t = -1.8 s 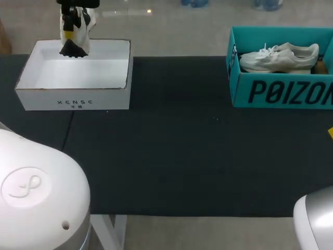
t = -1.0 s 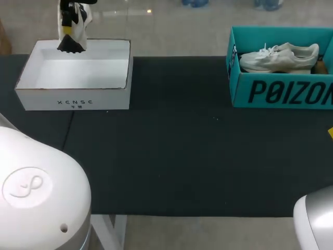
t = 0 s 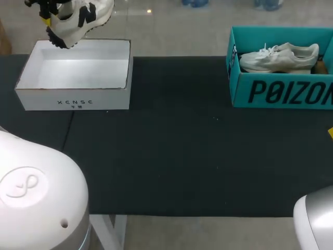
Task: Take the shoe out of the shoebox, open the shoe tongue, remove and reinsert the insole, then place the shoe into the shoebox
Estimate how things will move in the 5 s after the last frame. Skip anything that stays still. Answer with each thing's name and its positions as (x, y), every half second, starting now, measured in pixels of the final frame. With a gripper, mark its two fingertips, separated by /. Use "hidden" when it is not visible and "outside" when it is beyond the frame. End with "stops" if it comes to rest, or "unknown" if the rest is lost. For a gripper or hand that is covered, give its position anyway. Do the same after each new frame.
white sneaker with black N logo: (80, 20) (79, 24) (78, 28) (75, 33) (71, 37) (67, 43) (65, 53) (63, 63) (65, 67) (69, 67) (71, 68)
left gripper: (48, 26)/(53, 23) (35, 28)/(44, 23) (31, 27)/(39, 24) (28, 27)/(36, 24) (26, 26)/(33, 24) (23, 30)/(31, 28) (20, 41)/(28, 39) (17, 51)/(25, 50) (20, 57)/(27, 56) (24, 58)/(31, 57) (27, 61)/(34, 59)

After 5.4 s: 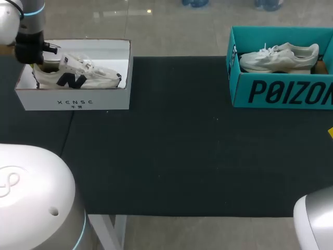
white sneaker with black N logo: (76, 74) (75, 82) stops
left gripper: (32, 68)/(39, 67) (32, 77)/(40, 76) (31, 78)/(42, 79) (29, 75)/(47, 77) (27, 63)/(56, 65) (30, 61)/(61, 64) stops
right gripper: (332, 155)/(328, 131) (332, 155)/(328, 131) (332, 155)/(328, 131) (332, 155)/(328, 131) (332, 155)/(328, 131) (332, 155)/(328, 131) (332, 155)/(328, 131) outside outside outside (332, 66)/(332, 58)

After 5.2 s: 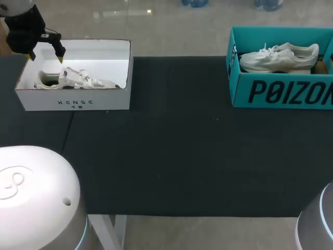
right gripper: (332, 66)/(332, 58) (328, 57)/(332, 52) (324, 49)/(332, 47) (318, 45)/(332, 45) (310, 46)/(332, 46) (306, 45)/(332, 46) (305, 46)/(331, 47) (304, 52)/(330, 51) (304, 55)/(329, 54) stops

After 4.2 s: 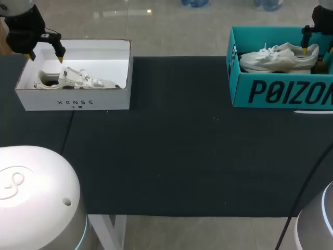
plain white sneaker: (280, 60) (280, 60) (280, 60) (280, 60) (280, 60) (280, 60) (280, 59) (285, 53) (288, 38) (286, 20) (261, 16)
right gripper: (304, 55)/(330, 54) (303, 54)/(328, 54) (304, 54)/(326, 54) (308, 54)/(323, 53) (314, 53)/(320, 53) (315, 54)/(320, 53) (315, 51)/(319, 50) (320, 38)/(324, 37) (325, 20)/(329, 19) (324, 1)/(328, 0) (302, 1)/(306, 1)

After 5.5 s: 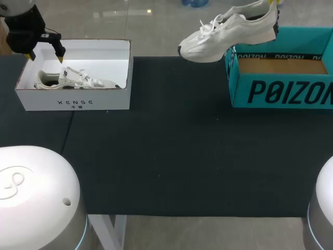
plain white sneaker: (229, 31) (218, 45) (207, 59) (198, 70) (195, 77) (191, 84) (196, 96) (199, 98) (202, 102) (201, 123) (198, 144)
right gripper: (272, 4)/(277, 4) (261, 18)/(266, 18) (250, 31)/(256, 31) (243, 43)/(249, 43) (240, 53)/(246, 54) (238, 63)/(244, 64) (243, 78)/(250, 80) (249, 83)/(255, 85) (252, 90)/(258, 93) (248, 112)/(254, 115) (242, 133)/(248, 136)

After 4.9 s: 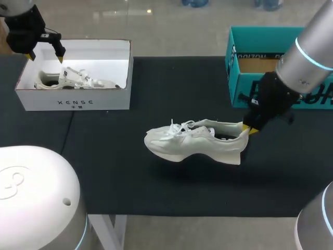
plain white sneaker: (198, 142) (197, 151) (196, 159) stops
right gripper: (243, 131)/(249, 134) (240, 141)/(246, 143) (238, 148)/(244, 150) (233, 147)/(244, 151) (222, 140)/(247, 144) (226, 145)/(249, 137) (241, 149)/(252, 130) (259, 155)/(265, 130) (264, 155)/(271, 130) (267, 157)/(272, 131) (274, 161)/(272, 135)

